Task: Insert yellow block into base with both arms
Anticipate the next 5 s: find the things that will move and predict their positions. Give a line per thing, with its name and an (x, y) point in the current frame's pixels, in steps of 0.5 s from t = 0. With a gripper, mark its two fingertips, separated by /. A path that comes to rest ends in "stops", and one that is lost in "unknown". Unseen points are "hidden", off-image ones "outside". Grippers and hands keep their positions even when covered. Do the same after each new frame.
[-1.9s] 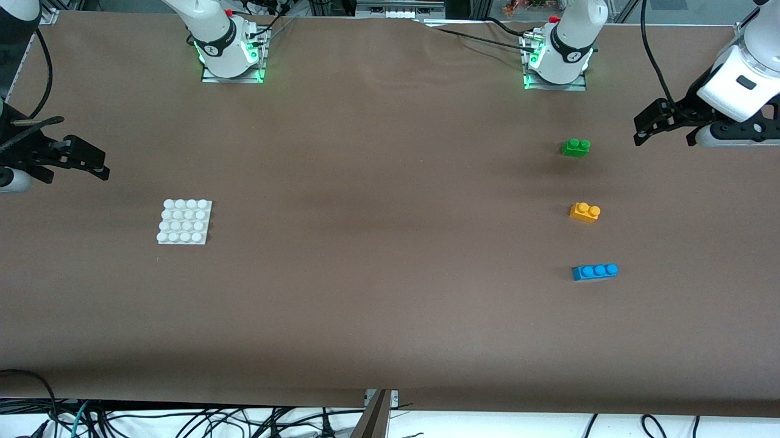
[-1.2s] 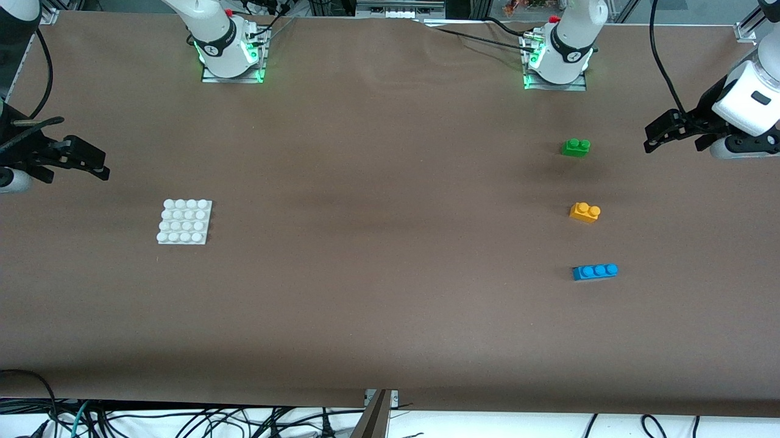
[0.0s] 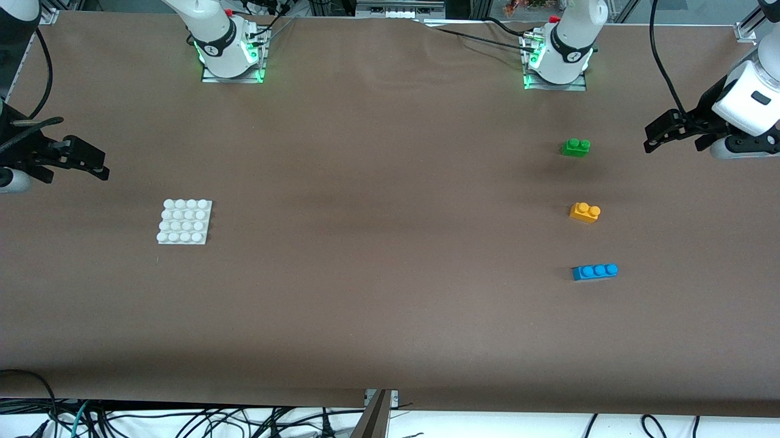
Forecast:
robot's left gripper: (647, 148)/(694, 146) (647, 148)/(694, 146) (647, 148)/(694, 146) (647, 148)/(694, 146) (647, 148)/(694, 146) (647, 148)/(694, 146) (645, 148)/(692, 146) (620, 173)/(663, 171) (604, 189)/(644, 188) (583, 199)/(619, 200) (578, 206)/(611, 212)
robot's right gripper: (54, 178)/(104, 175) (54, 178)/(104, 175) (54, 178)/(104, 175) (54, 178)/(104, 175) (54, 178)/(104, 175) (53, 178)/(104, 175) (56, 181)/(106, 179) (82, 199)/(127, 198) (115, 206)/(153, 207) (141, 209)/(175, 210) (146, 217)/(178, 219)

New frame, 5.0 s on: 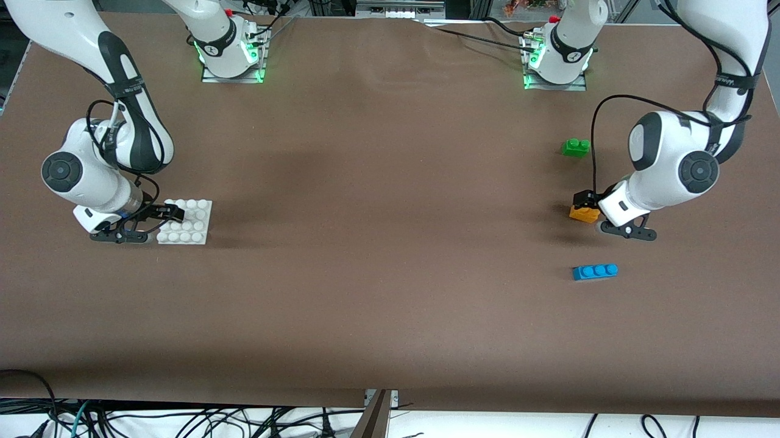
white studded base plate: (185, 221) (185, 221) (185, 221) (185, 221) (185, 221) (185, 221) (185, 221) (185, 221) (204, 221) (228, 221) (258, 220)
yellow block: (585, 212) (585, 212) (585, 212) (584, 212) (584, 212) (590, 214) (600, 217) (619, 217) (628, 209) (636, 201) (620, 190)
robot's left gripper: (578, 206)/(611, 212) (572, 204)/(602, 213) (575, 205)/(604, 214) (572, 205)/(601, 214) (573, 206)/(596, 214) (574, 208)/(595, 215) (590, 211)/(614, 217) (606, 210)/(632, 216) (621, 208)/(649, 214) (630, 196)/(660, 202) (601, 185)/(631, 189)
robot's right gripper: (146, 217)/(178, 219) (149, 220)/(181, 222) (155, 219)/(187, 222) (160, 220)/(191, 223) (160, 220)/(192, 223) (160, 220)/(192, 222) (162, 218)/(193, 219) (162, 218)/(194, 220) (174, 220)/(205, 220) (202, 221)/(232, 221) (238, 219)/(269, 219)

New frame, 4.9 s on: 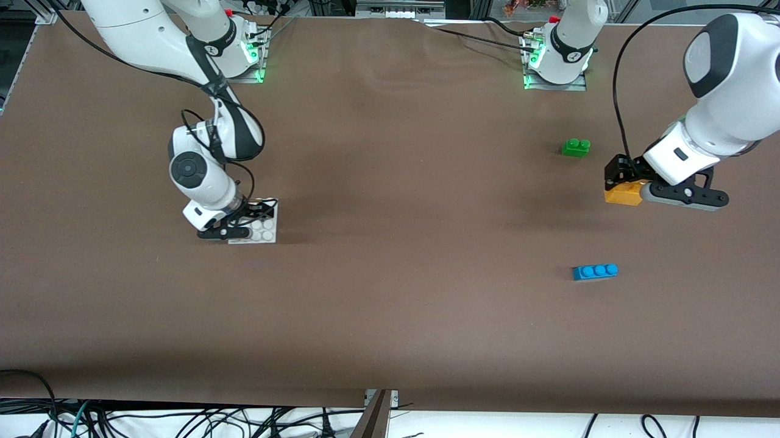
white studded base plate: (253, 220) (287, 220) (314, 220) (337, 221) (356, 216) (361, 214) (365, 212) stops
yellow block: (624, 192) (592, 176) (569, 166) (550, 169) (545, 174) (537, 176) (529, 178) (513, 179) (489, 180) hidden hidden
robot's left gripper: (606, 186)/(636, 191) (575, 170)/(603, 171) (553, 160)/(582, 159) (535, 164)/(563, 163) (532, 170)/(559, 168) (531, 171)/(558, 170) (526, 172)/(552, 171) (501, 174)/(527, 174) (459, 175)/(485, 175) (399, 176)/(424, 174) (373, 188)/(398, 185)
robot's right gripper: (233, 220)/(264, 219) (267, 220)/(297, 219) (297, 220)/(327, 220) (320, 220)/(350, 221) (340, 214)/(370, 214) (350, 211)/(380, 210) (352, 213)/(383, 212) (334, 224)/(369, 221) (268, 239)/(307, 238) (198, 240)/(241, 240) (120, 210)/(166, 211)

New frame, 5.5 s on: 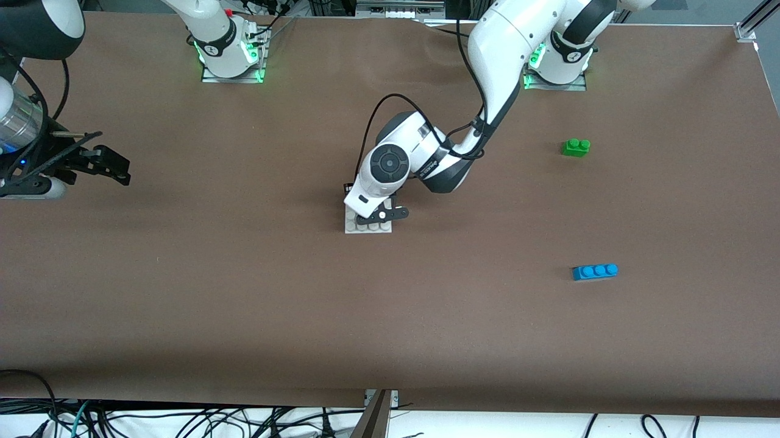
robot's left gripper: (357, 193)/(380, 189) (359, 196)/(381, 192) (354, 194)/(377, 191) (357, 198)/(379, 195) (356, 199)/(379, 195) (351, 198)/(381, 194) (349, 192)/(382, 187) (379, 197)/(415, 190) (419, 187)/(456, 179) (450, 167)/(490, 158) (518, 151)/(560, 143)
robot's right gripper: (75, 180)/(124, 180) (59, 178)/(110, 173) stops

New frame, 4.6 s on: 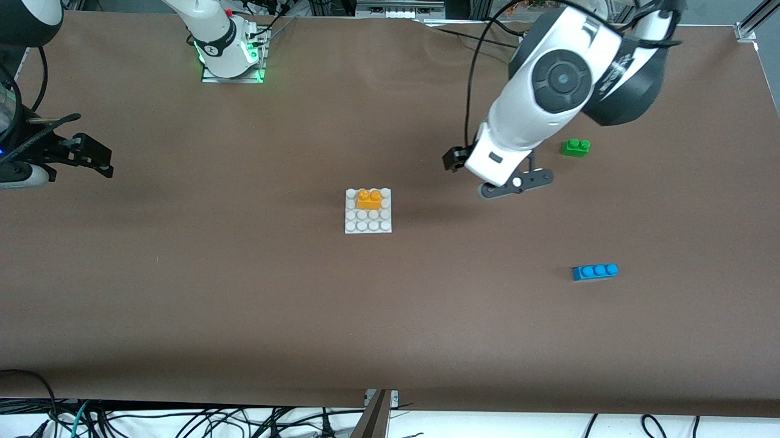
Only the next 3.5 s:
robot's left gripper: (457, 166)/(497, 157) (530, 149)/(573, 142) (605, 114)/(653, 113) (637, 106)/(685, 104) stops

